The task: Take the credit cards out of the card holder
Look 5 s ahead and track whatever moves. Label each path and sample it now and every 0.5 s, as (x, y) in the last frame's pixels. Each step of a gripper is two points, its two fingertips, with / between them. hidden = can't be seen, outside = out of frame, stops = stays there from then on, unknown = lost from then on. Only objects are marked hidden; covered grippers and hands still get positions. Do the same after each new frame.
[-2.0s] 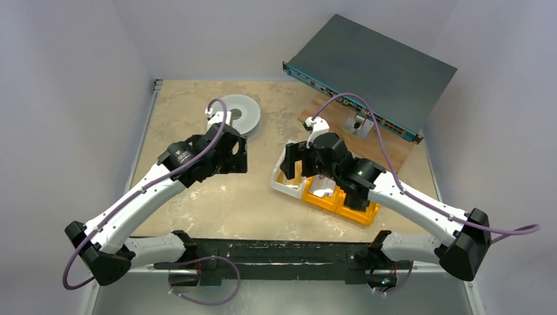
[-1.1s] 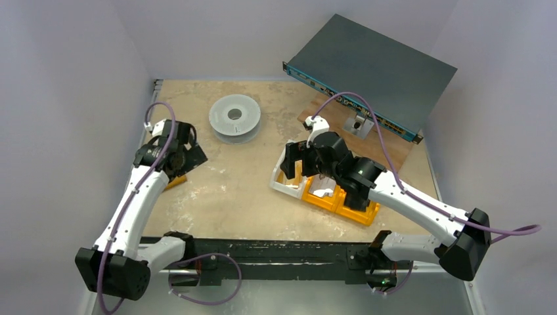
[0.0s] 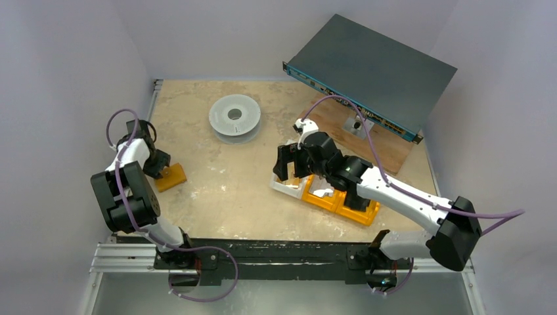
orange card holder: (171, 178) (173, 176) (183, 176) (185, 177) (185, 177) (196, 177) (216, 187) (235, 209) (246, 212) (256, 214) (259, 213)
robot's left gripper: (161, 176)/(166, 168) (165, 173)/(166, 171) (182, 172)/(182, 172) (196, 182)/(204, 175) (182, 174)/(190, 164) (193, 172)/(195, 170) (216, 180)/(216, 180) (242, 199)/(242, 199) (256, 203)/(256, 203) (257, 199)/(257, 199) (264, 196)/(264, 196)
robot's right gripper: (274, 169)/(297, 162) (274, 169)/(296, 163) (274, 169)/(296, 163) (276, 175)/(298, 168) (277, 175)/(298, 169) (278, 178)/(299, 172) (278, 182)/(299, 176) (274, 194)/(295, 186) (267, 205)/(286, 197) (267, 202)/(286, 196) (264, 207)/(281, 199)

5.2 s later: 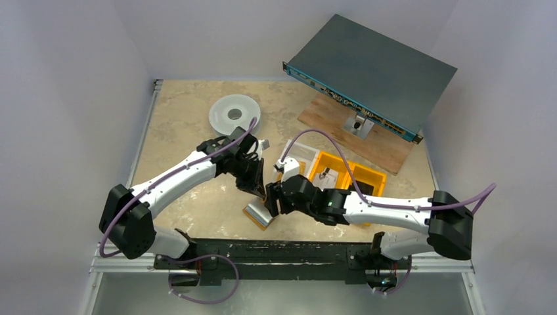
robot's left gripper: (265, 196)/(265, 196) (266, 195)/(267, 195) (241, 198)/(253, 197) (238, 205)/(240, 204) (245, 204)/(245, 204) (245, 211)/(245, 211) (246, 213)/(246, 213) (240, 212)/(240, 212) (251, 210)/(251, 210) (265, 215)/(265, 215) (269, 213)/(270, 212)
robot's right gripper: (266, 203)/(279, 196) (271, 205)/(273, 205) (268, 211)/(268, 211) (270, 214)/(270, 214) (283, 221)/(283, 221) (278, 219)/(278, 219) (275, 219)/(275, 219) (274, 219)/(274, 219) (273, 219)/(273, 219) (273, 219)/(277, 219) (268, 218)/(272, 218)

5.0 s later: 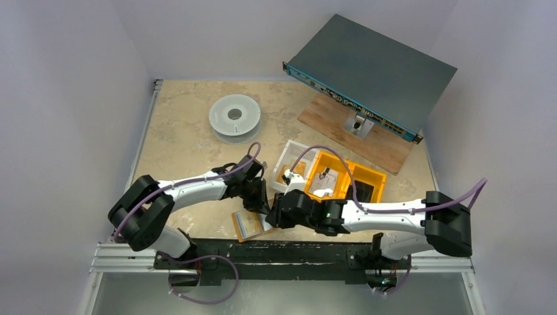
gold credit card: (251, 224) (251, 224) (252, 224) (252, 223) (252, 222) (254, 220) (257, 219) (259, 219) (264, 216) (270, 215) (266, 209)
robot's left gripper: (269, 213)/(270, 213) (269, 213)/(269, 213) (254, 213)/(256, 213) (240, 224)/(241, 224) (242, 222)/(243, 222) (243, 221)/(245, 220) (246, 219)/(247, 219) (246, 215)/(247, 215) stops
robot's right gripper: (267, 218)/(270, 218) (268, 223)/(269, 223) (268, 224)/(268, 224) (266, 224)/(266, 224) (261, 225)/(263, 225) (263, 219)/(266, 219) (260, 221)/(262, 221) (258, 223)/(259, 223) (262, 221)/(262, 221) (265, 221)/(266, 222) (263, 216)/(263, 216)

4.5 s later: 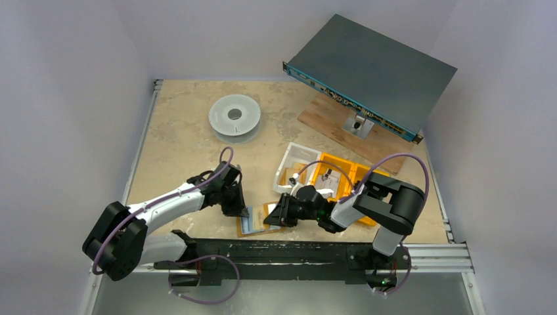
gold credit card: (271, 215) (266, 209) (271, 208) (276, 206) (276, 202) (291, 184) (301, 170) (297, 175) hidden hidden (296, 174)
robot's left gripper: (248, 215)/(248, 215) (244, 213)/(244, 213) (243, 212)/(243, 212) (241, 212)/(241, 212) (236, 213)/(236, 213) (233, 199)/(243, 197) (230, 201)/(243, 198) (230, 203)/(243, 201) (229, 205)/(242, 202) (214, 204)/(227, 198) (211, 205)/(224, 197)
robot's right gripper: (265, 221)/(266, 222) (262, 215)/(262, 215) (268, 214)/(268, 214) (273, 213)/(273, 213) (272, 207)/(272, 207) (281, 197)/(281, 197) (303, 166)/(303, 166) (299, 168)/(301, 169) (284, 173)/(290, 173) (250, 216)/(259, 212) (242, 221)/(253, 214)

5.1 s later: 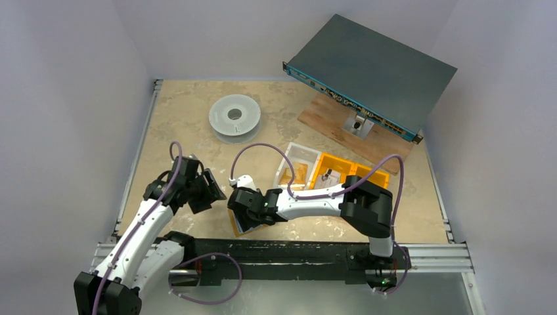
robot's left gripper: (212, 205)/(224, 197) (219, 209)/(230, 202) (229, 214)/(236, 211) (233, 218)/(239, 215) (237, 220)/(241, 218) (236, 219)/(236, 219) (237, 215)/(237, 215) (251, 211)/(255, 210) (260, 211)/(262, 211) (259, 211)/(264, 209) (251, 205)/(255, 204)
robot's right gripper: (244, 222)/(256, 215) (244, 222)/(248, 219) (249, 221)/(249, 221) (248, 221)/(248, 221) (248, 221)/(248, 221) (248, 219)/(253, 219) (252, 213)/(259, 212) (258, 206)/(265, 205) (265, 209)/(272, 208) (265, 212)/(272, 211) (258, 212)/(264, 210)

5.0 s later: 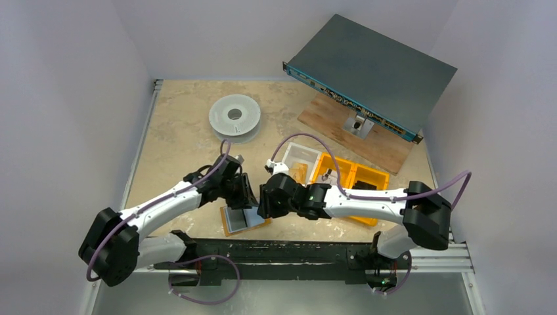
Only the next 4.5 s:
black credit card: (237, 218) (237, 218) (238, 218) (240, 216) (243, 214) (244, 214) (246, 213) (251, 211) stops
robot's left gripper: (252, 206)/(257, 204) (228, 210)/(229, 210) (229, 214)/(229, 214) (232, 213)/(232, 213) (236, 212)/(236, 212) stops
robot's right gripper: (258, 212)/(265, 210) (242, 219)/(248, 218) (239, 219)/(244, 217) (243, 217)/(249, 216) (245, 216)/(249, 215) (249, 216)/(251, 216) (251, 214)/(251, 214) (259, 211)/(259, 211) stops

